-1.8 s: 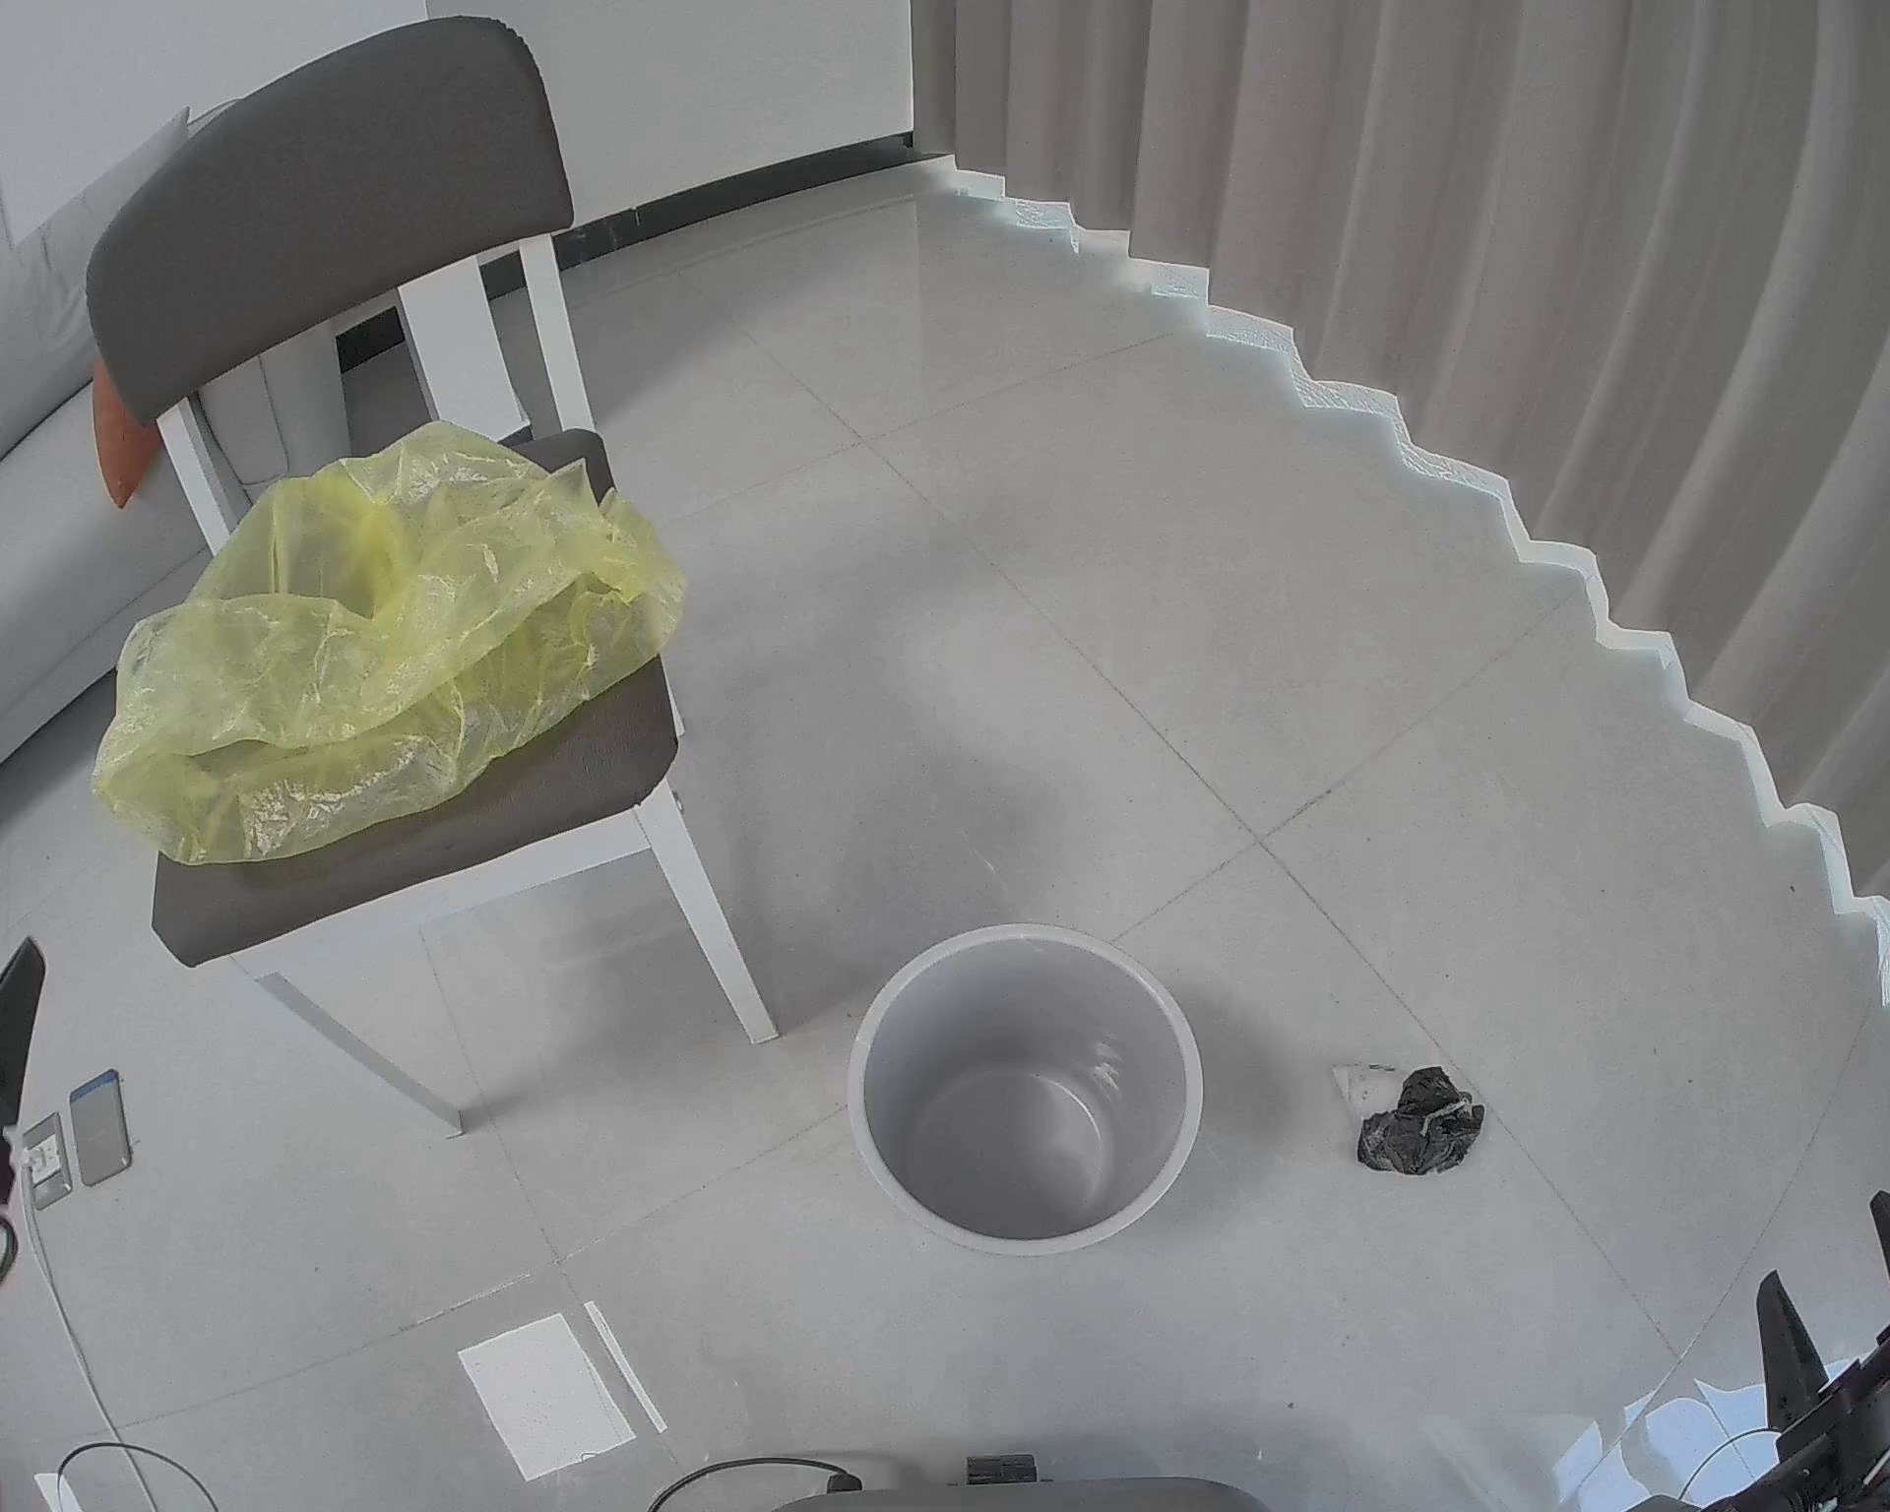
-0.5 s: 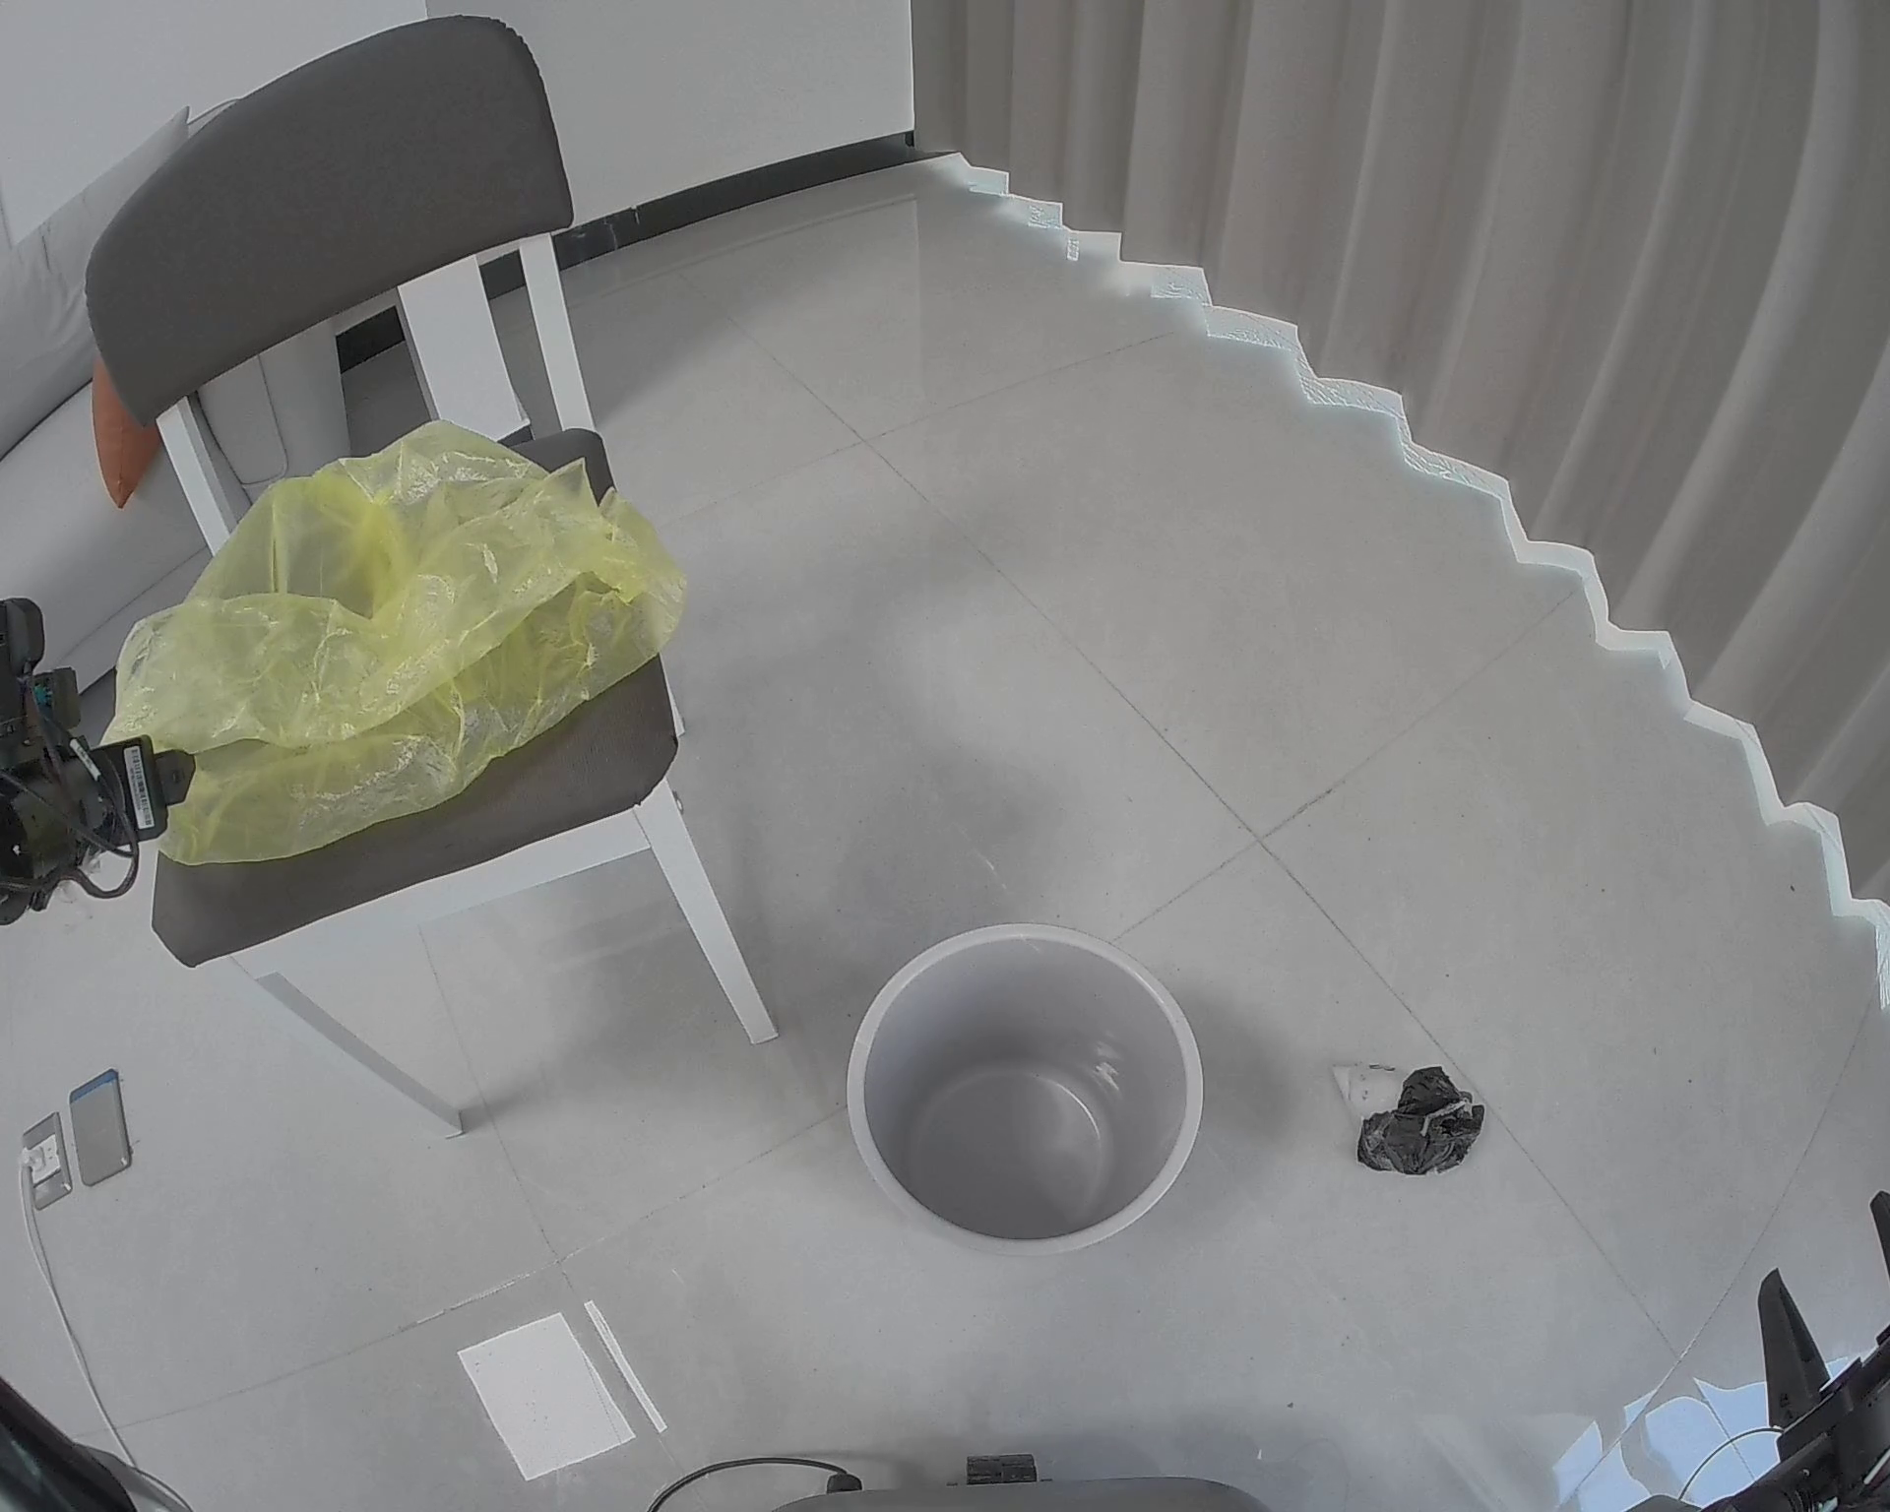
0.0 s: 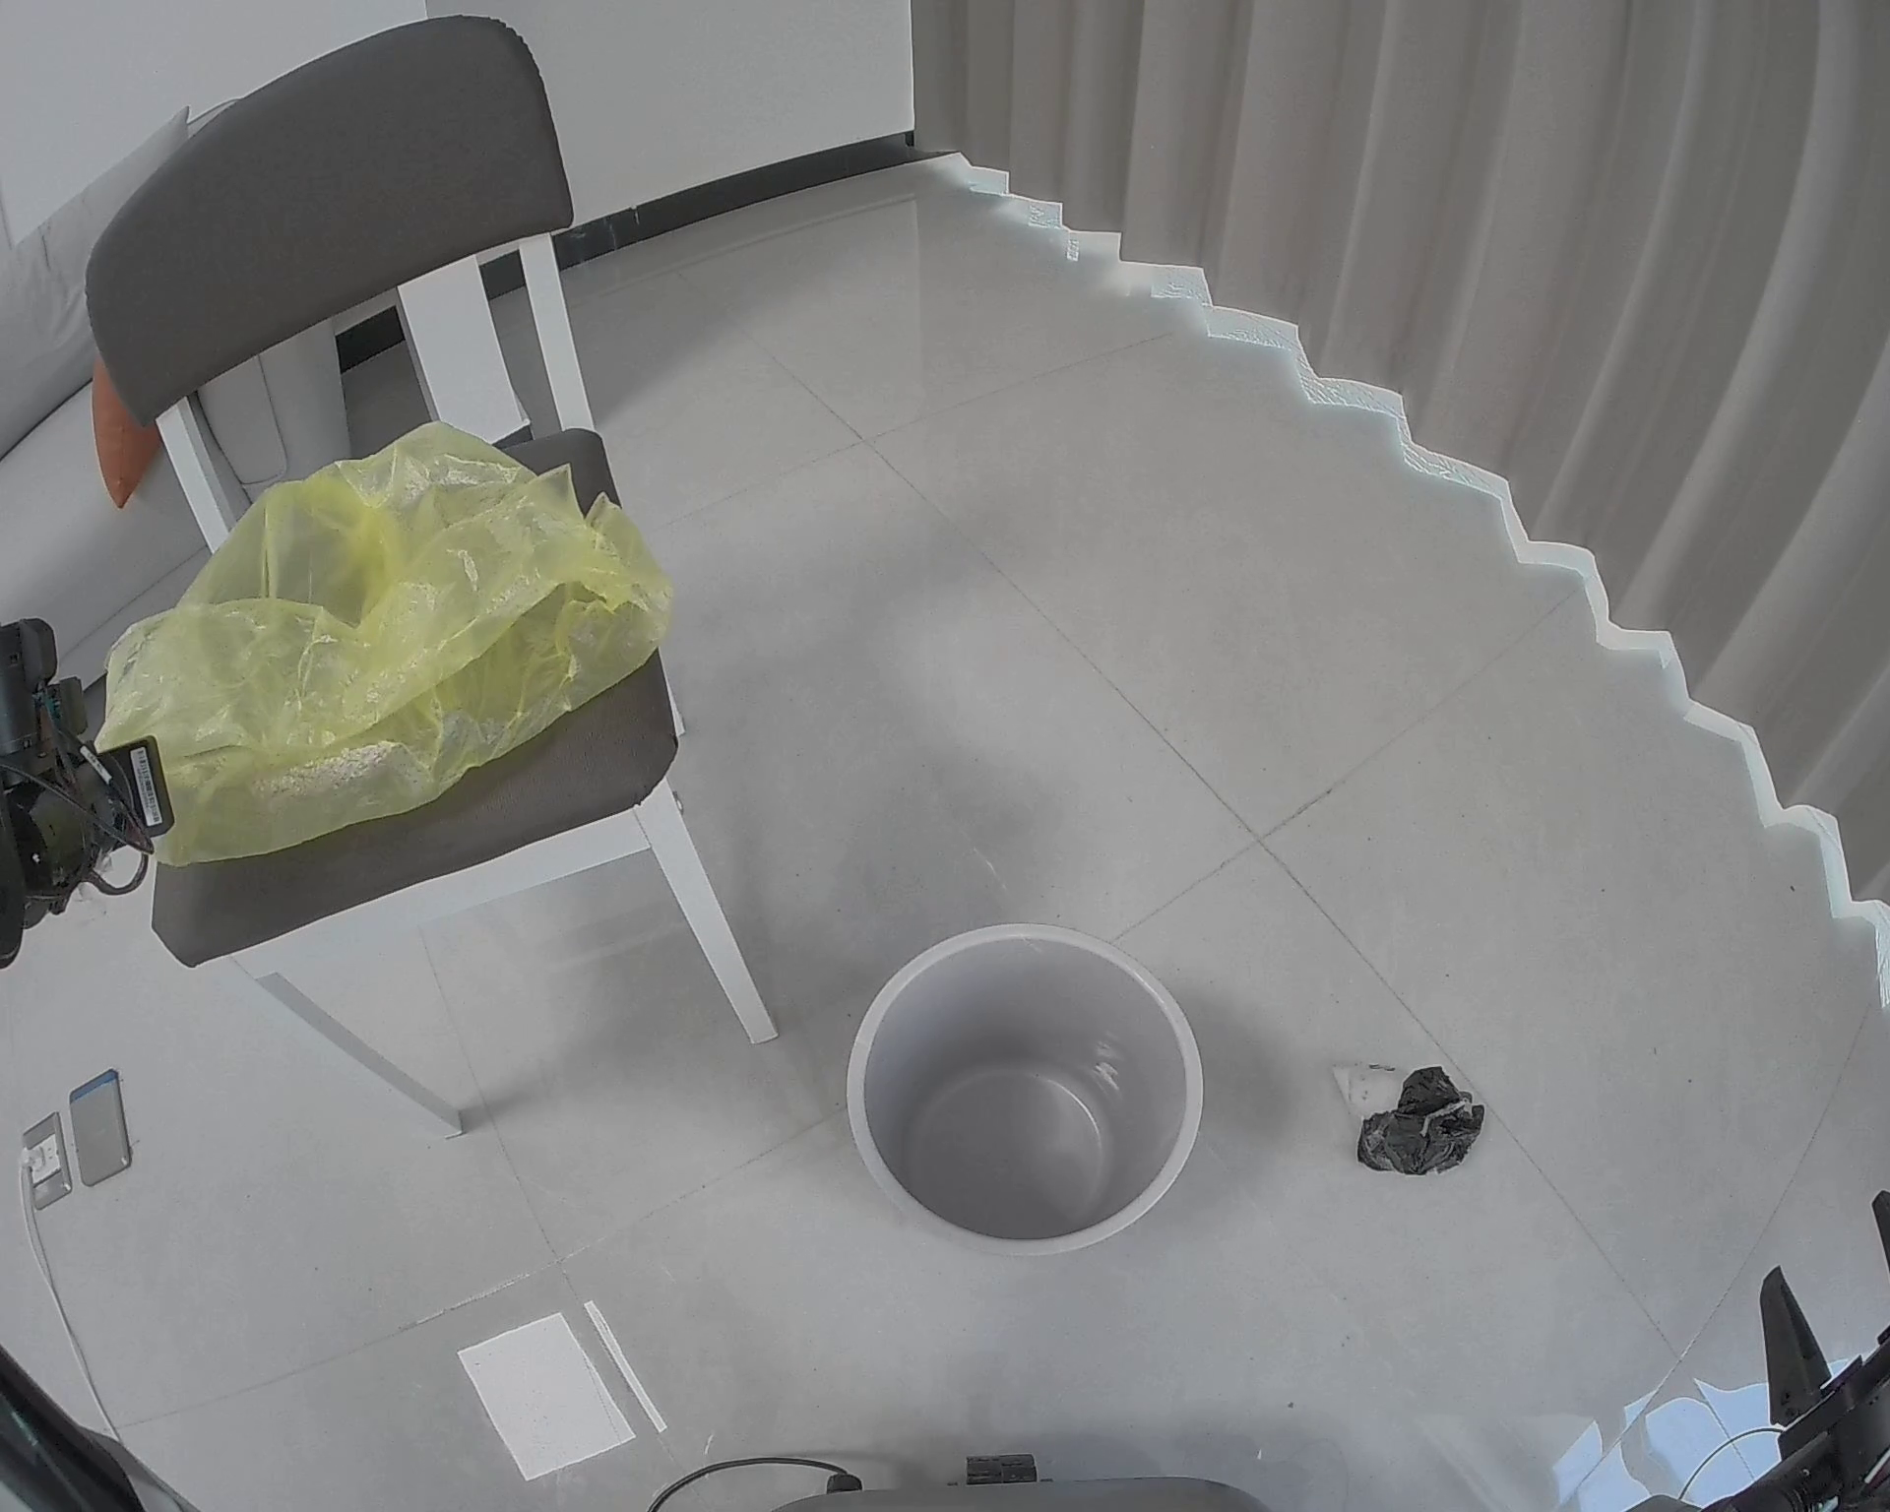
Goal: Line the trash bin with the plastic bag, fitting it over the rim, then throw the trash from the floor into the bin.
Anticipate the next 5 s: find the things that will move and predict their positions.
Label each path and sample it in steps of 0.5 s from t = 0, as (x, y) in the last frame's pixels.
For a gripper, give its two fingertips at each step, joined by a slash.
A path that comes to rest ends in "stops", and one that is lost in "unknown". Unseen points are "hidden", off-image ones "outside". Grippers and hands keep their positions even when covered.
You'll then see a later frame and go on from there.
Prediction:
yellow plastic bag: (381, 644) (372, 635) (530, 521) (688, 407) (786, 498) (810, 544) (783, 494) (812, 446) (794, 469) (801, 468) (845, 549)
robot's left gripper: (125, 788)/(142, 783) (111, 712)/(116, 710) (182, 339)/(189, 333) (283, 100)/(289, 98) (412, 109)/(420, 111) (414, 61)/(422, 62) (382, 25)/(391, 24) outside outside outside outside
robot's right gripper: (1781, 1268)/(1880, 1199) (1864, 1206)/outside outside (1728, 654)/(1799, 648) (1488, 670)/(1582, 670) (1523, 891)/(1592, 825) (1414, 932)/(1500, 846) (1313, 834)/(1425, 776) (1224, 849)/(1354, 787) (1187, 830)/(1325, 772) (1236, 837)/(1275, 818)

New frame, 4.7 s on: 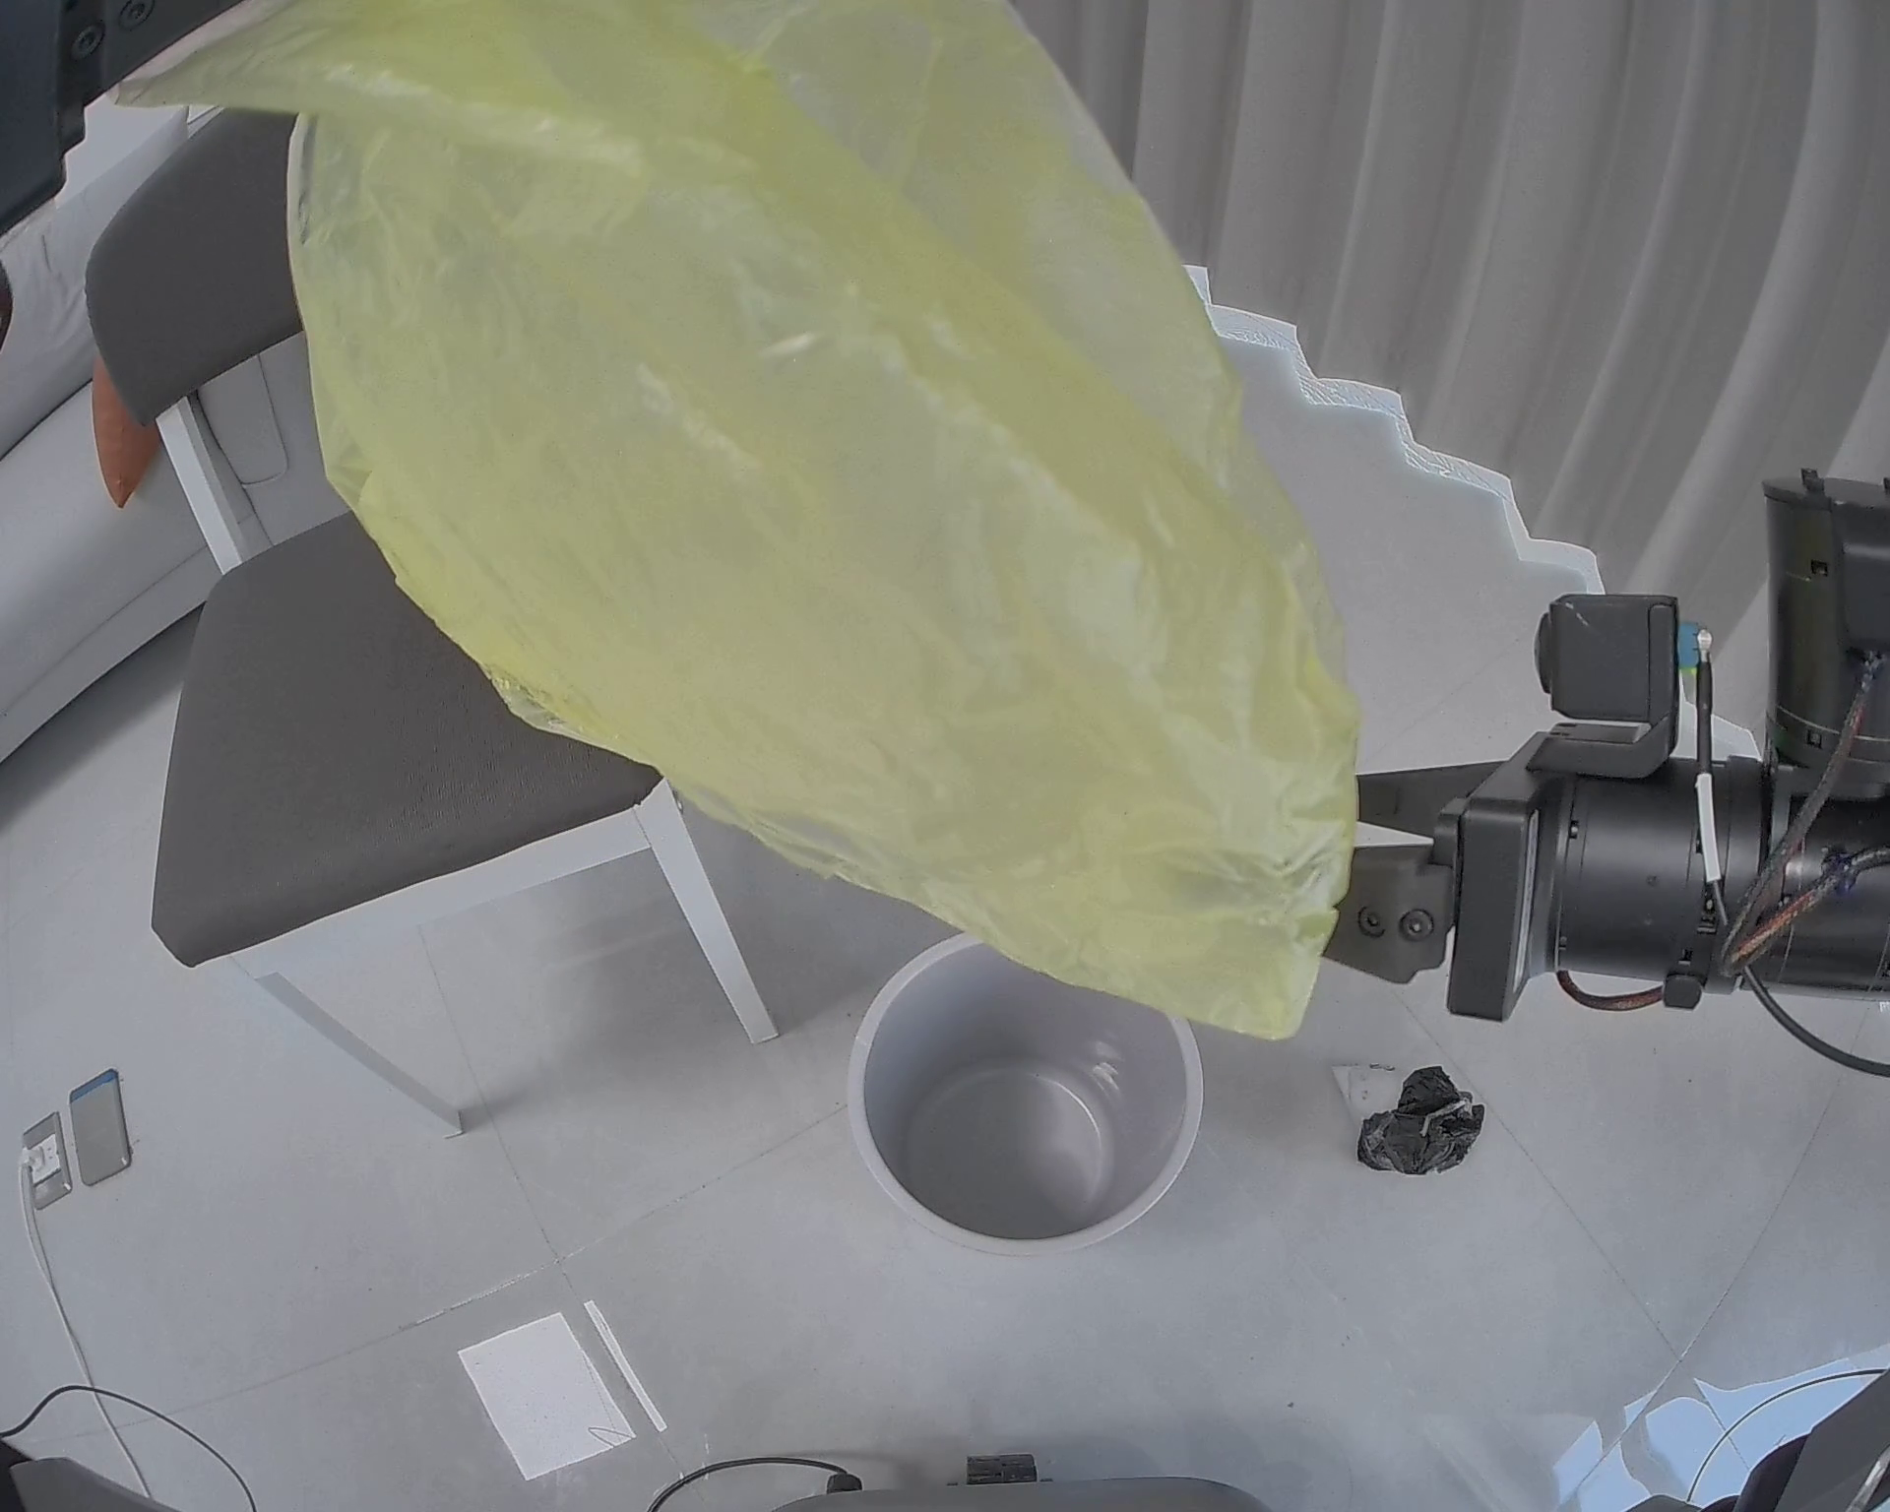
yellow plastic bag: (812, 461) (867, 607) (922, 754) (978, 901) (1048, 1043) (1048, 1075) (1063, 1119) (1074, 1147) (1066, 1131) (1039, 1101) (1039, 1128)
robot's left gripper: outside outside (429, 248)/(439, 243) (620, 804)/(630, 806) (796, 979)/(805, 981) (817, 1028)/(825, 1029) (825, 1064)/(833, 1065) (843, 1096)/(851, 1098) (853, 1104)/(860, 1105) (818, 1037)/(825, 1037) (807, 1081)/(814, 1081)
robot's right gripper: (1180, 860)/(1319, 795) (1254, 833)/(1261, 830) (1292, 836)/(1299, 833) (1355, 896)/(1362, 894) (1311, 997)/(1318, 995) (1266, 1016)/(1271, 1015) (1284, 1073)/(1289, 1072) (1325, 1109)/(1330, 1107) (1282, 1092)/(1287, 1091) (1266, 1072)/(1271, 1072) (1267, 1107)/(1271, 1106)

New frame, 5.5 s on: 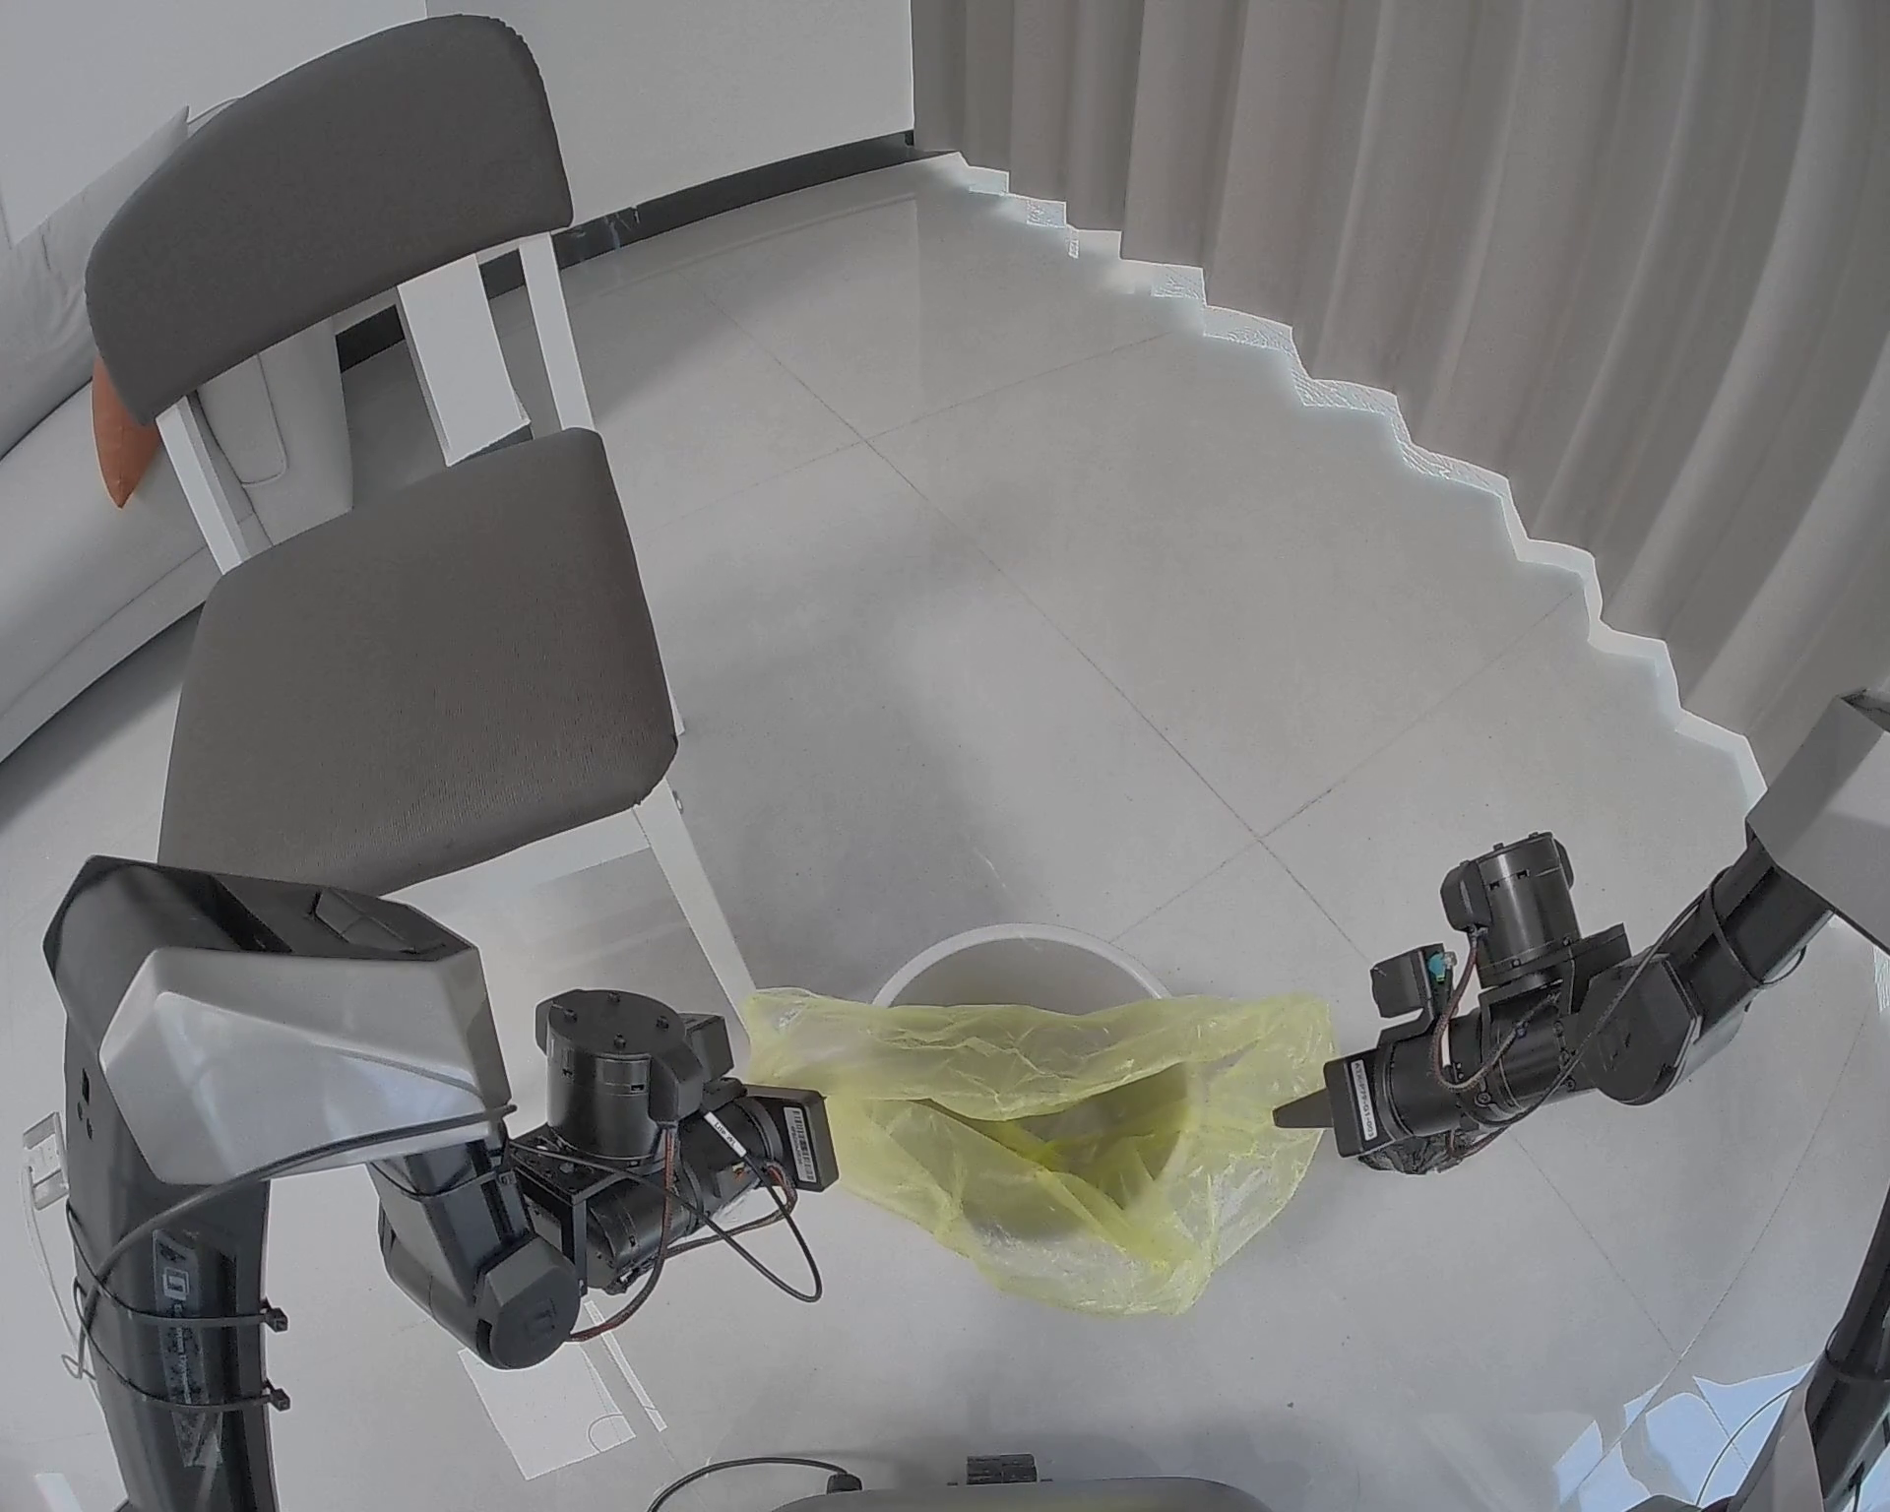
yellow plastic bag: (1054, 1134) (1036, 1125) (1034, 1127) (1023, 1125) (1028, 1125) (1028, 1125) (1028, 1125) (1029, 1123) (1032, 1121) (1035, 1114) (1039, 1091)
robot's left gripper: (823, 1082)/(829, 1083) (823, 1074)/(830, 1075) (764, 1064)/(895, 1076) (729, 1040)/(868, 1093) (828, 1020)/(949, 1129) (864, 1043)/(973, 1158) (916, 1048)/(1012, 1176) (940, 1059)/(1028, 1183) (979, 1108)/(990, 1123) (975, 1016)/(980, 1022) (952, 911)/(958, 916)
robot's right gripper: (1280, 1116)/(1287, 1114) (1269, 1107)/(1368, 1074) (1176, 1081)/(1278, 1005) (1138, 1126)/(1228, 1001) (1275, 1079)/(1380, 982) (1375, 959)/(1483, 900) (1397, 951)/(1495, 905) (1407, 948)/(1501, 902) (1413, 948)/(1503, 903) (1424, 935)/(1513, 894) (1427, 934)/(1515, 893)

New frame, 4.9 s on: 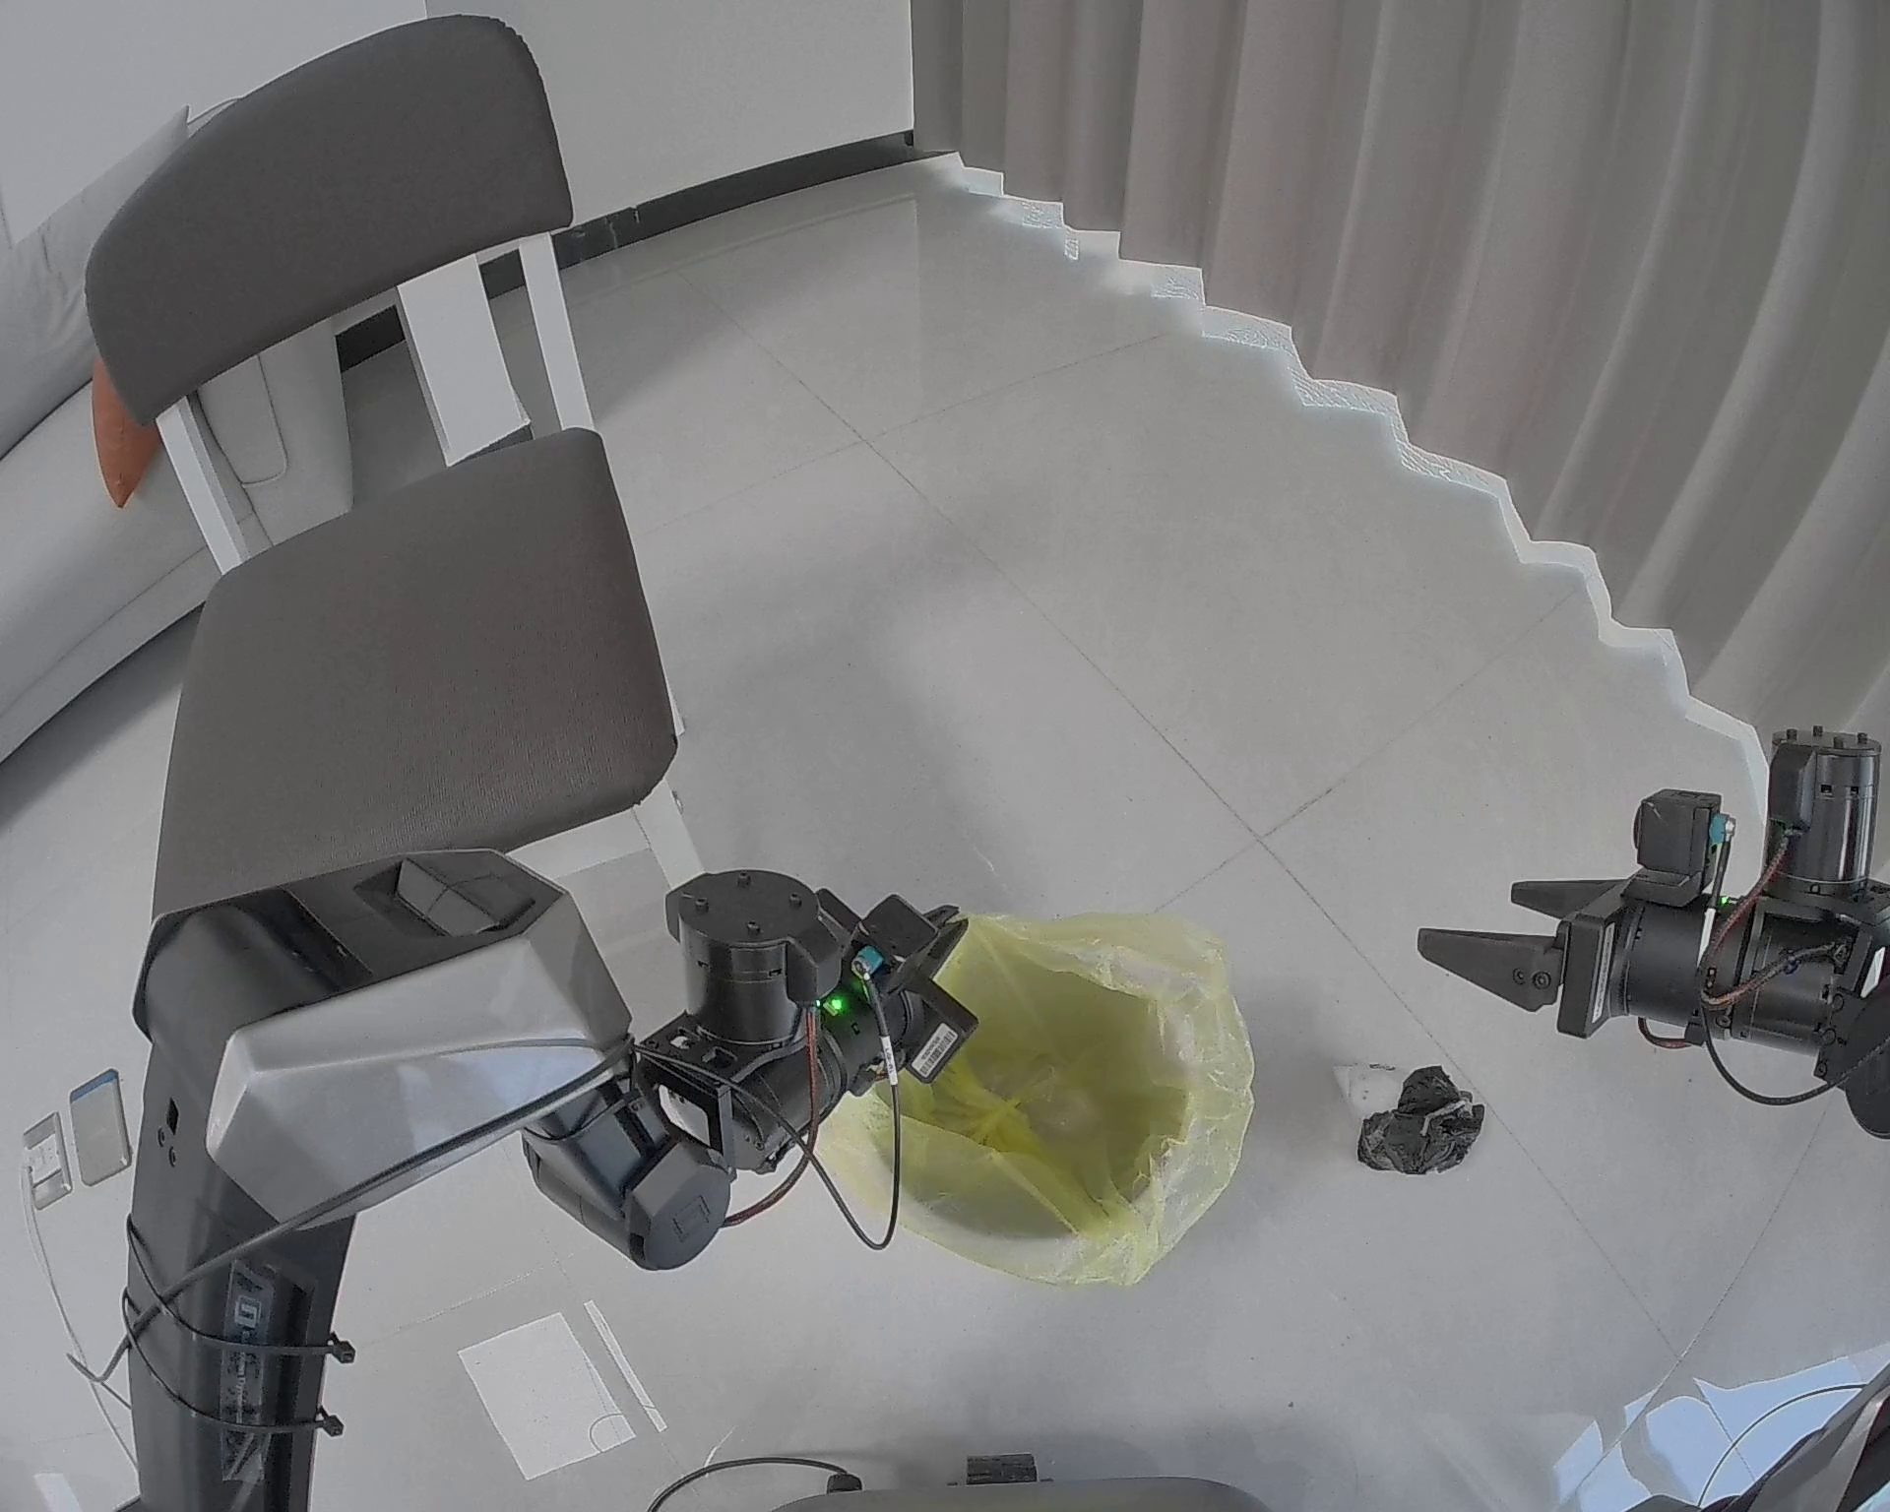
robot's left gripper: (954, 922)/(960, 927) (957, 891)/(963, 896) (959, 879)/(965, 883) (936, 813)/(942, 817) (991, 843)/(998, 847) (1002, 879)/(1008, 883) (959, 857)/(1046, 906) (888, 872)/(1017, 938) (719, 895)/(854, 954) (713, 928)/(838, 977) (732, 971)/(854, 1011)
robot's right gripper: (1426, 934)/(1515, 894) (1426, 939)/(1515, 898) (1427, 948)/(1512, 905) (1428, 950)/(1513, 906) (1430, 950)/(1515, 907) (1430, 955)/(1515, 912) (1431, 954)/(1516, 912) (1420, 958)/(1503, 919) (1331, 958)/(1424, 923) (1235, 955)/(1333, 915) (1198, 961)/(1295, 918)

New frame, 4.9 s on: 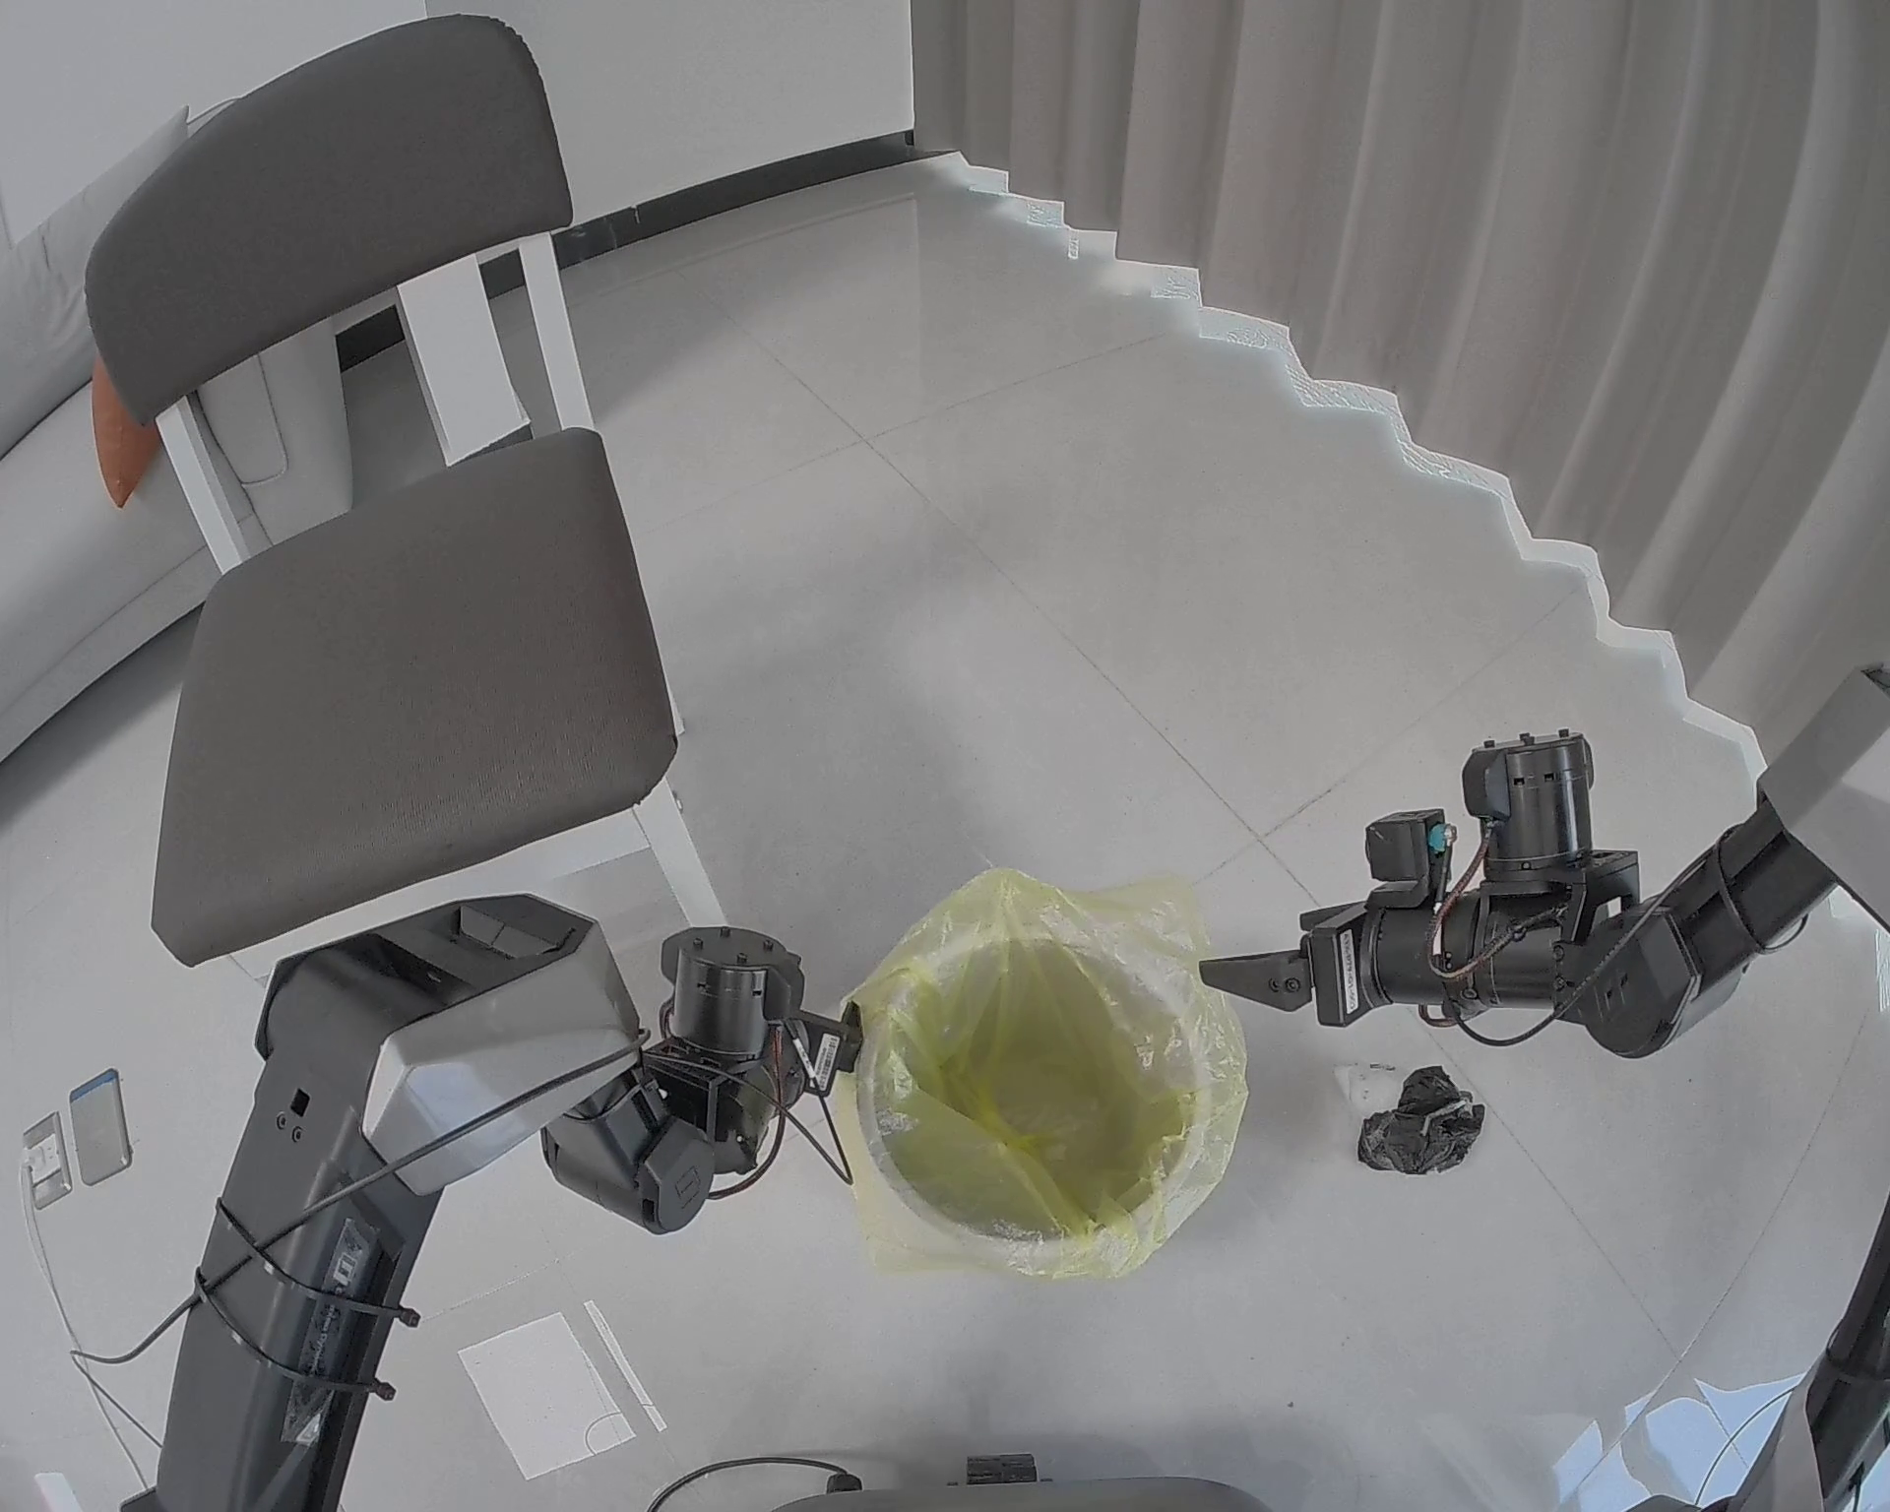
yellow plastic bag: (1039, 1075) (1039, 1072) (1039, 1072) (1035, 1072) (1030, 1076) (1033, 1081) (1031, 1081) (1025, 1100) (1015, 1133) (1005, 1165) (1002, 1178)
gray trash bin: (1031, 1093) (1028, 1090) (1028, 1090) (1026, 1091) (1026, 1095) (1027, 1099) (1025, 1101) (1018, 1123) (1007, 1158) (997, 1194) (992, 1208)
robot's left gripper: (729, 973)/(850, 1014) (735, 938)/(861, 977) (731, 937)/(858, 975) (729, 946)/(854, 984) (725, 948)/(851, 985) (759, 898)/(888, 935) (884, 830)/(1017, 876) (934, 835)/(1063, 885) (922, 915)/(1038, 964) (912, 924)/(1036, 948) (889, 707)/(1033, 717)
robot's right gripper: (1206, 966)/(1303, 923) (1191, 984)/(1283, 939) (1192, 1019)/(1280, 979) (1215, 1030)/(1300, 993) (1179, 1070)/(1264, 1035) (1237, 1061)/(1322, 1023) (1335, 1024)/(1422, 990) (1406, 993)/(1493, 964) (1451, 993)/(1536, 964) (1464, 993)/(1546, 967) (1468, 995)/(1549, 969)

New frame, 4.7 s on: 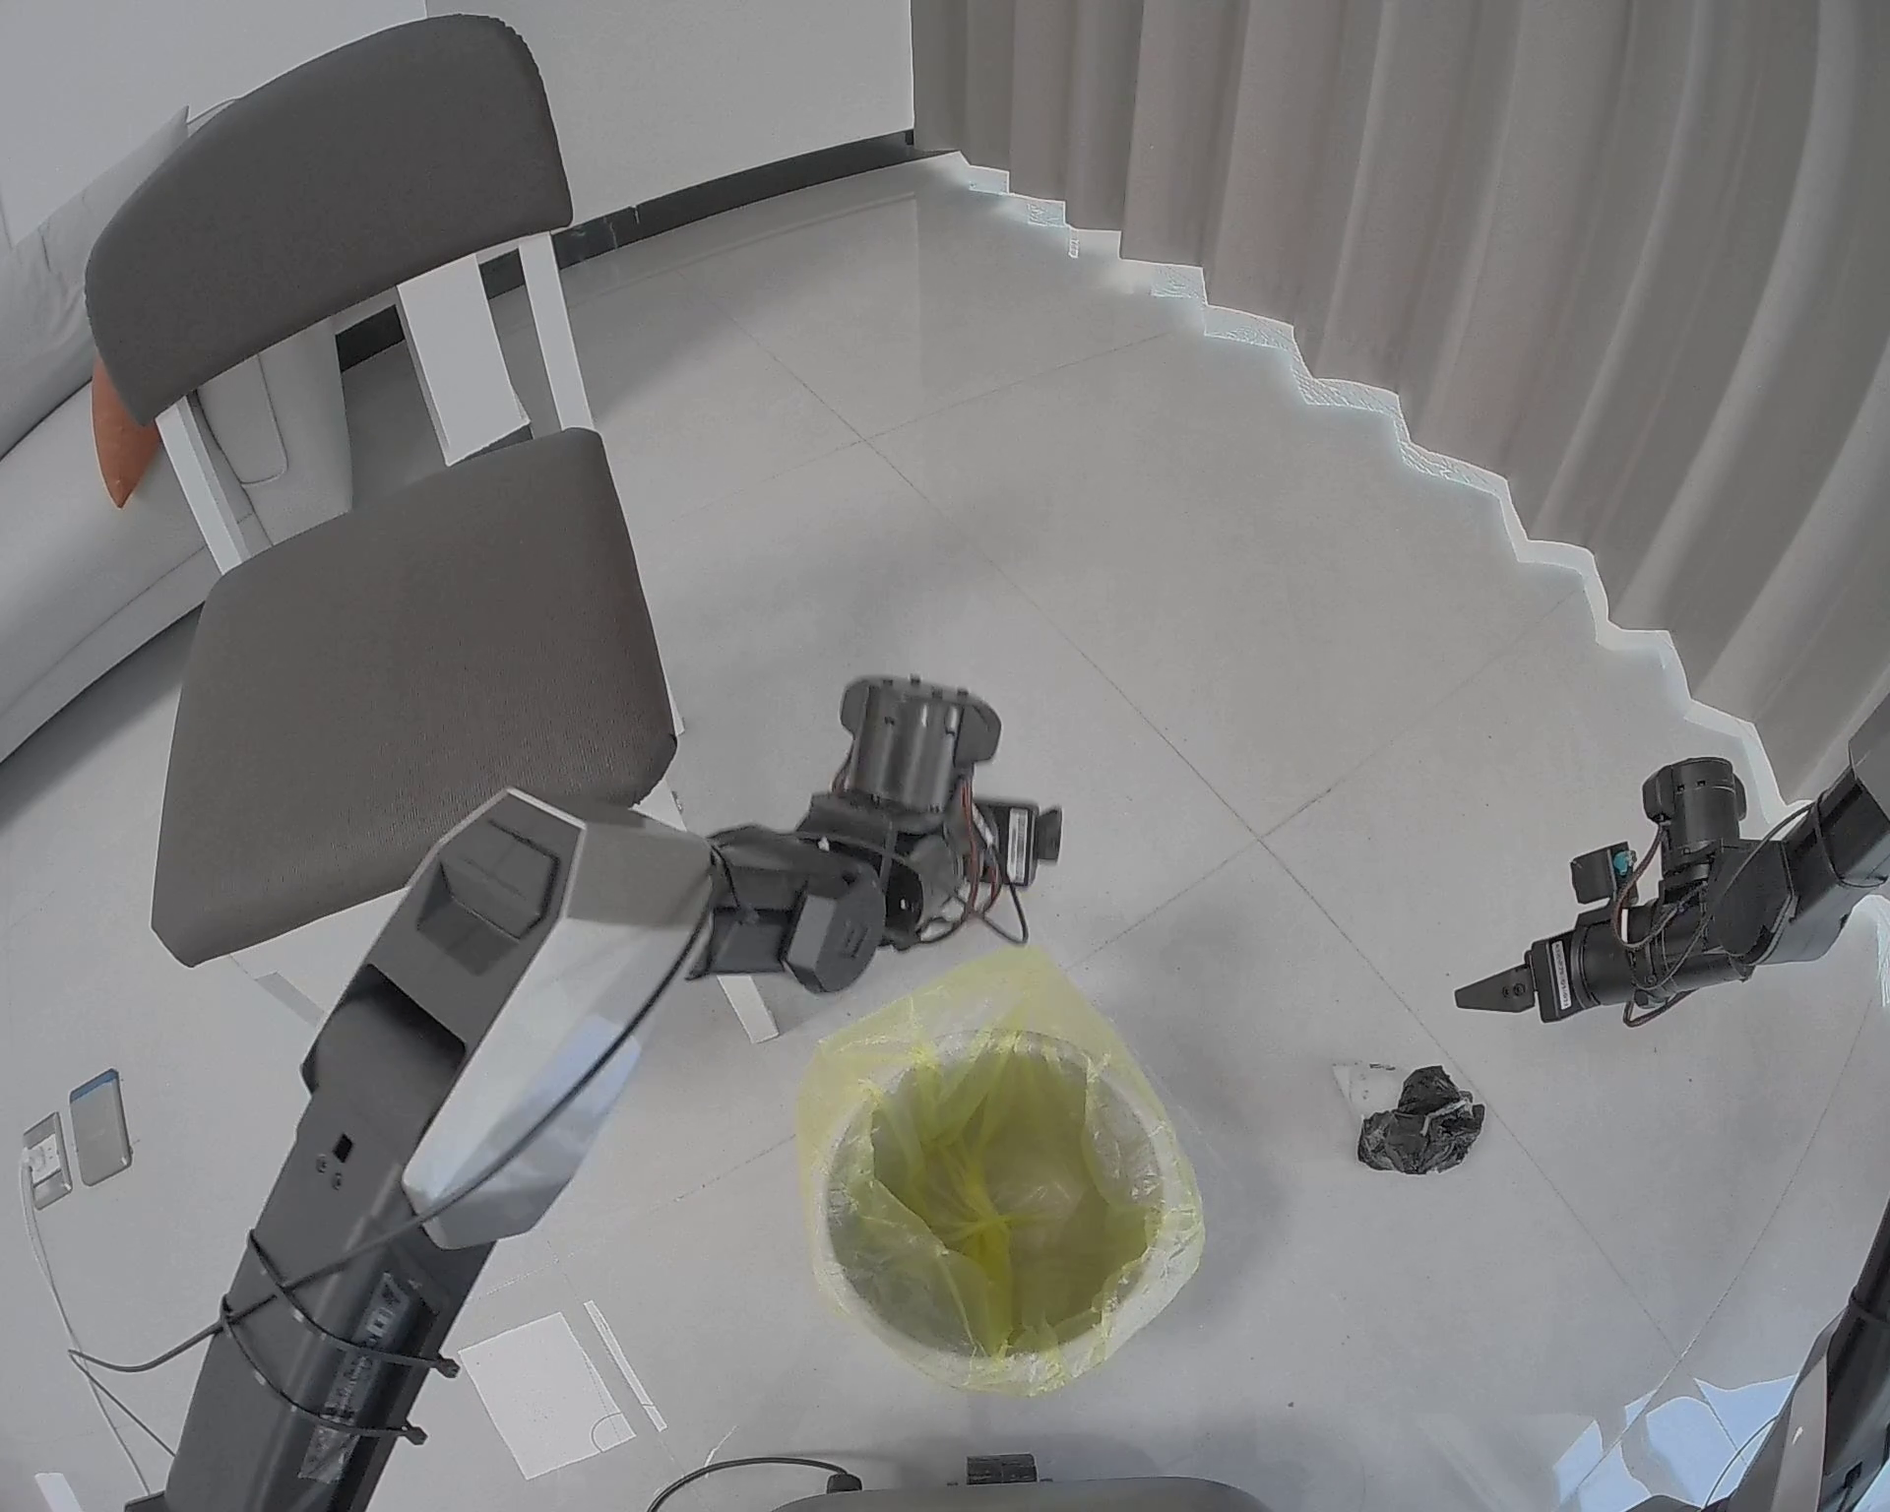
yellow plastic bag: (1001, 1178) (1002, 1178) (1003, 1178) (1004, 1178) (1007, 1178) (1007, 1175) (1007, 1173) (1005, 1141) (1004, 1126) stops
gray trash bin: (992, 1208) (992, 1208) (992, 1208) (992, 1208) (998, 1208) (995, 1205) (995, 1203) (993, 1167) (992, 1150) stops
crumpled black and white trash: (1414, 1119) (1414, 1119) (1414, 1119) (1414, 1119) (1414, 1119) (1414, 1119) (1414, 1119) (1408, 1093) stops
robot's left gripper: (919, 801)/(1052, 816) (848, 767)/(993, 782) (685, 1012)/(821, 1054) (693, 998)/(821, 1041) (744, 995)/(864, 1039) (698, 969)/(825, 1013) (683, 950)/(819, 994) (701, 927)/(839, 968) (702, 917)/(841, 958) (707, 918)/(845, 959) (712, 934)/(849, 974)
robot's right gripper: (1466, 994)/(1548, 968) (1467, 1000)/(1548, 974) (1465, 1010)/(1547, 981) (1466, 1016)/(1547, 986) (1460, 1028)/(1541, 997) (1453, 1036)/(1534, 1001) (1424, 1073)/(1503, 1031) (1413, 1091)/(1492, 1049) (1402, 1078)/(1480, 1037) (1395, 1068)/(1471, 1027) (1435, 1055)/(1439, 1053)

